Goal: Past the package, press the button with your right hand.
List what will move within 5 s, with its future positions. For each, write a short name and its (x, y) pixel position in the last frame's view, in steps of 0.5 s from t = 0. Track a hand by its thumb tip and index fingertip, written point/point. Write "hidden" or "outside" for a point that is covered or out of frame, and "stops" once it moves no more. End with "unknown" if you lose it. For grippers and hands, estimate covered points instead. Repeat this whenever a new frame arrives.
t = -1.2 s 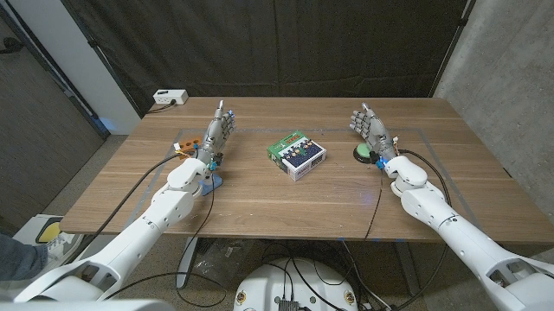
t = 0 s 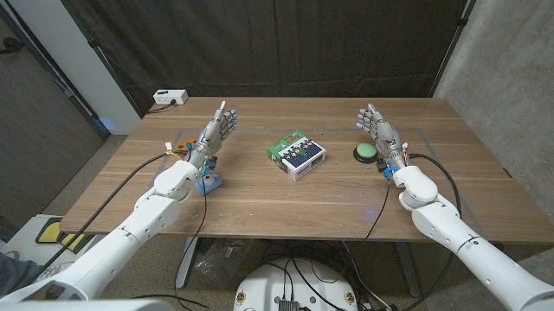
right robot hand: (370, 105)/(360, 111) (369, 105)/(363, 110) (369, 106)/(365, 109) (365, 112)/(370, 109) (361, 118)/(373, 111) (359, 124)/(372, 114) (356, 128)/(370, 118) (354, 133)/(367, 123) (352, 138)/(365, 129) (350, 143)/(364, 135) (350, 147)/(364, 140)

